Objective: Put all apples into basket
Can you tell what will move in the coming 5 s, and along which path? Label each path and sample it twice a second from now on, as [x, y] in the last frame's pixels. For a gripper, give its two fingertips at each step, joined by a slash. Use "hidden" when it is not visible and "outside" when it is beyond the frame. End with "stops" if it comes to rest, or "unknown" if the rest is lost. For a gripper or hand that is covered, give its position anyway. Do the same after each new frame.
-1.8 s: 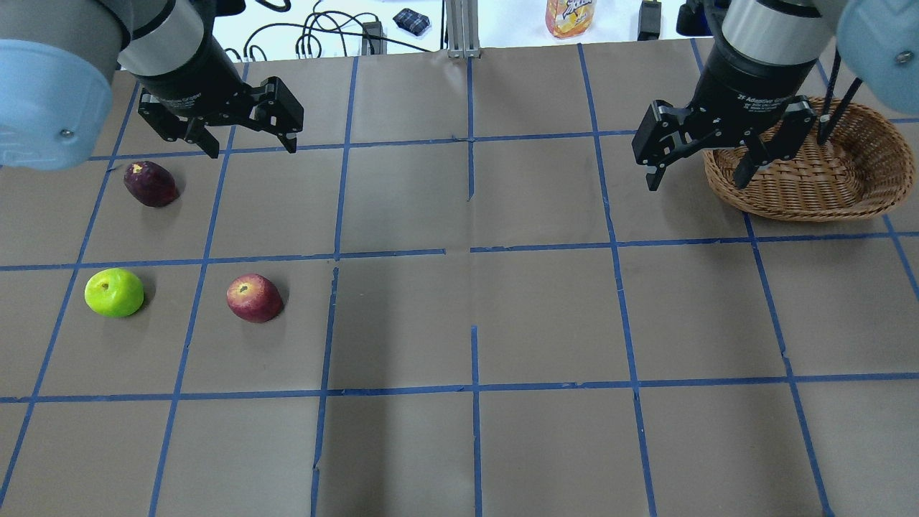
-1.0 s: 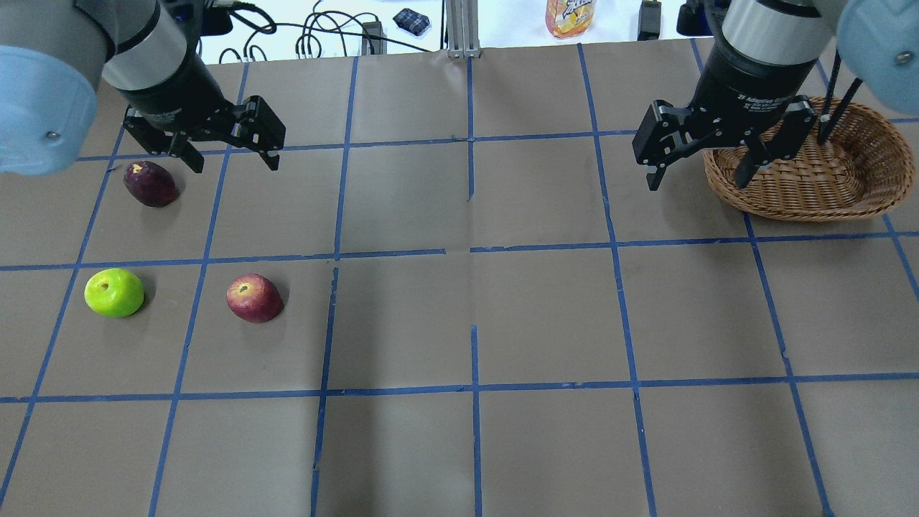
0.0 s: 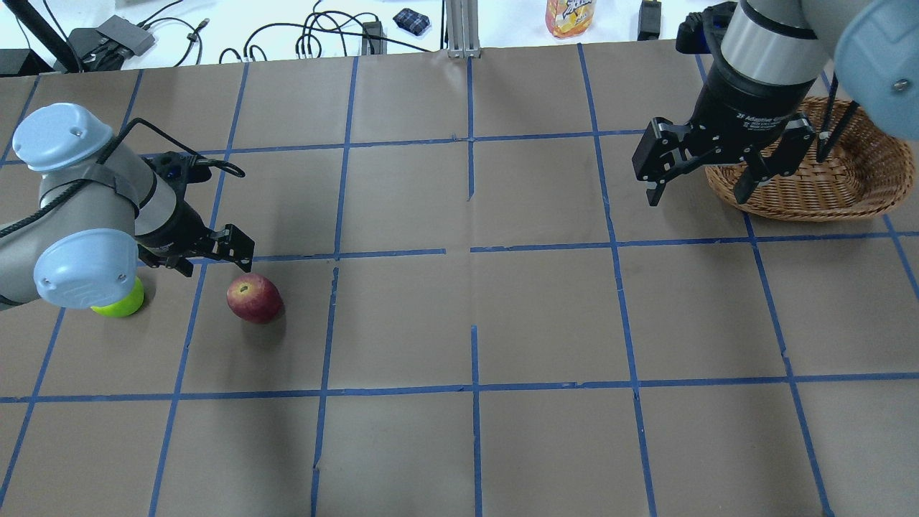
red apple: [254, 299] [254, 299] [269, 283] [313, 259] [420, 226] [464, 234] stops
robot's left gripper: [195, 272]/[249, 267] [216, 287]/[266, 282] [234, 295]/[279, 292] [287, 251]/[327, 243] [405, 230]/[444, 213] [445, 239]/[481, 220] [400, 197]/[449, 175] [249, 185]/[307, 178] [119, 209]/[175, 216] [77, 251]/[122, 265] [100, 274]/[139, 291]
robot's right gripper: [653, 200]/[733, 198] [653, 202]/[733, 200] [653, 202]/[733, 201] [653, 204]/[733, 202] [652, 205]/[732, 204] [647, 203]/[724, 202] [631, 195]/[701, 194] [600, 176]/[666, 176] [524, 184]/[584, 181] [485, 204]/[540, 202] [463, 215]/[516, 213]

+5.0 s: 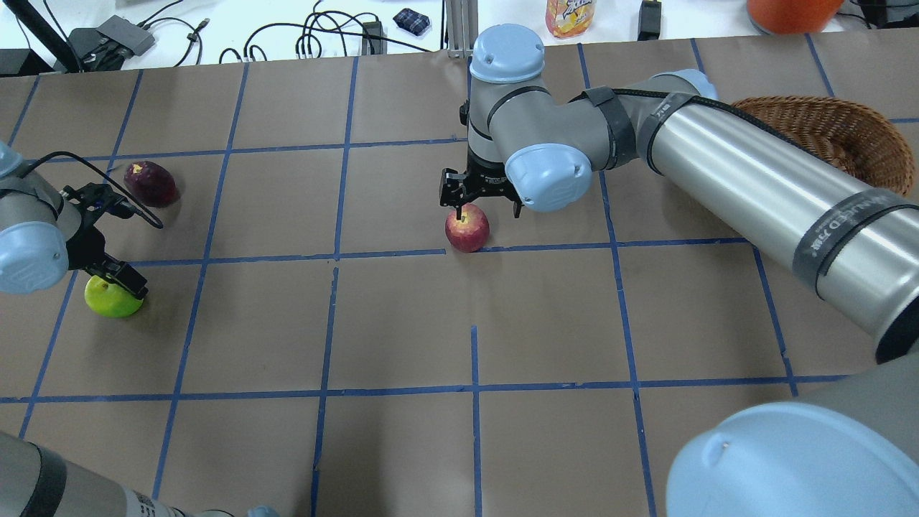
red apple: [467, 228] [467, 228] [467, 228] [472, 222] [491, 201] [617, 158] [747, 134] [792, 140] [822, 148] [852, 155] [852, 155]
green apple: [115, 293] [116, 294] [164, 278] [229, 260] [317, 248] [393, 249] [450, 245] [455, 240] [457, 236] stops
robot's left gripper: [101, 275]/[140, 292] [114, 283]/[148, 298] [156, 267]/[198, 273] [242, 248]/[291, 246] [305, 247]/[353, 237] [394, 248]/[436, 232] [432, 245]/[471, 226] [428, 206]/[474, 185] [322, 173]/[374, 164] [181, 167]/[231, 169] [108, 158]/[158, 165]
robot's right gripper: [462, 215]/[515, 214] [450, 224]/[501, 223] [447, 234]/[496, 231] [451, 236]/[491, 234] [484, 197]/[527, 197] [616, 144]/[665, 146] [748, 138]/[799, 137] [821, 148]/[868, 141] [837, 160]/[881, 153] [831, 163]/[879, 155] [826, 151]/[881, 142]

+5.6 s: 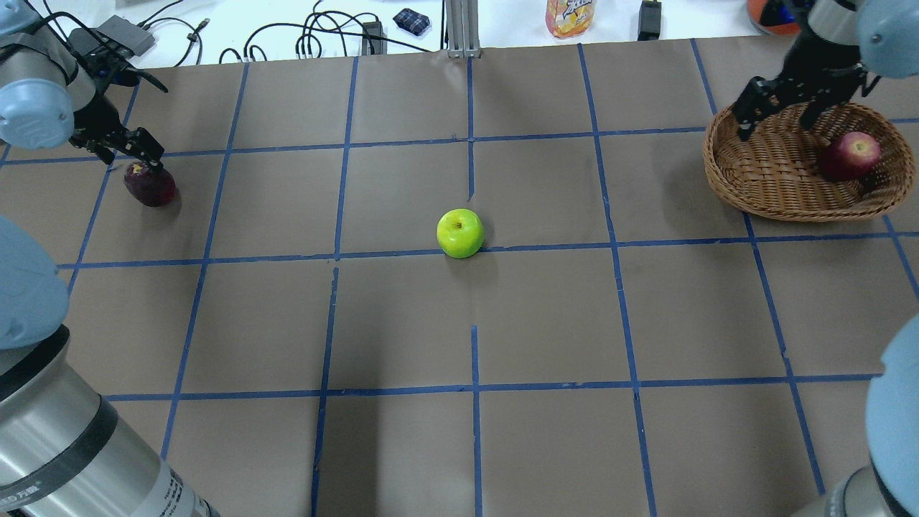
green apple: [459, 233] [459, 233] [459, 233] [459, 233] [459, 233] [473, 218] [585, 157] [678, 156] [771, 155] [808, 155] [804, 159]
dark purple apple: [151, 184] [151, 184] [161, 180] [197, 187] [243, 196] [340, 218] [424, 218] [438, 221] [453, 224] stops
robot's left gripper: [116, 167]/[160, 176] [129, 183]/[168, 193] [139, 183]/[173, 190] [172, 189]/[210, 190] [227, 204]/[270, 198] [315, 227]/[359, 216] [404, 229]/[444, 214] [444, 238]/[490, 219] [377, 188]/[432, 171] [296, 171]/[360, 162] [235, 163]/[305, 160]
robot's right gripper: [696, 138]/[753, 129] [539, 163]/[595, 163] [448, 195]/[500, 206] [435, 218]/[485, 229] [436, 231]/[484, 241] [446, 217]/[490, 226] [564, 153]/[612, 167] [724, 135]/[779, 141] [783, 151]/[836, 150] stops

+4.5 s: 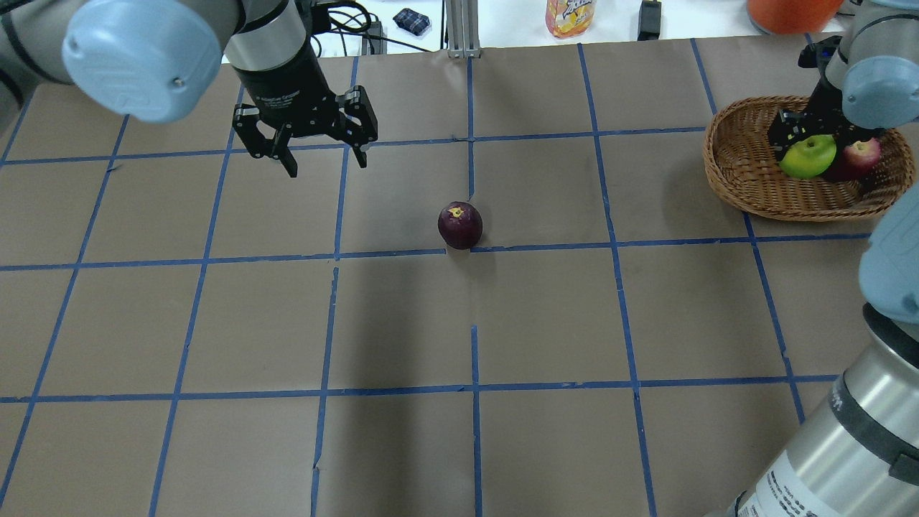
dark purple apple: [459, 225] [459, 225] [459, 225] [459, 225] [459, 225] [459, 225] [459, 225] [458, 225] [463, 214] [503, 190] [601, 169]
robot's left gripper: [297, 170]/[361, 161] [236, 163]/[306, 160] [225, 167]/[296, 164] stops
robot's right gripper: [782, 155]/[832, 153] [782, 156]/[833, 154] [770, 141]/[829, 139] [612, 139]/[671, 147] [490, 173]/[542, 188] [447, 197]/[497, 213] [433, 210]/[481, 226] [433, 219]/[480, 235] [438, 219]/[477, 232] [480, 171]/[524, 185] [628, 120]/[679, 129]

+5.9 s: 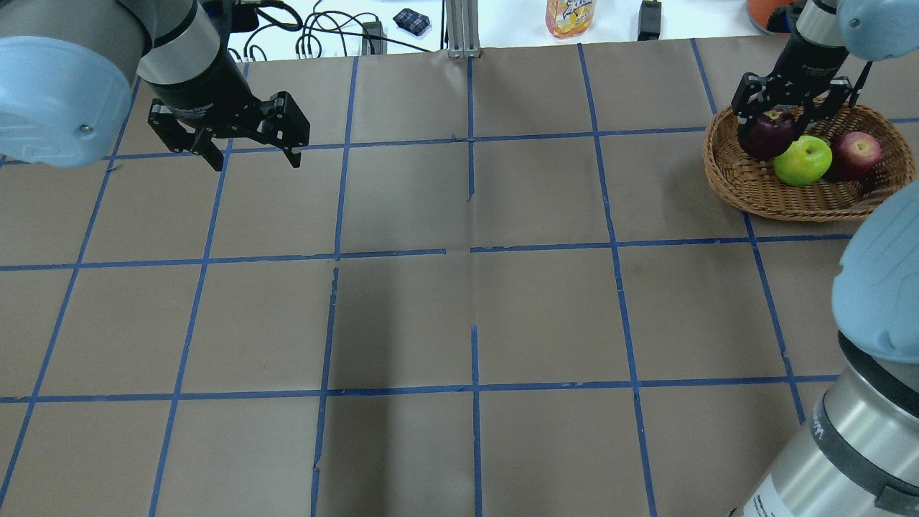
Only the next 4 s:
dark purple apple: [767, 135] [759, 151] [753, 169] stops
robot's right gripper: [743, 137]/[790, 139] [737, 151]/[783, 154] [742, 158]/[797, 159] [733, 136]/[793, 137] [672, 116]/[743, 115] [643, 166]/[720, 164] [649, 187]/[725, 185] [649, 160]/[728, 158] [648, 158]/[726, 157]

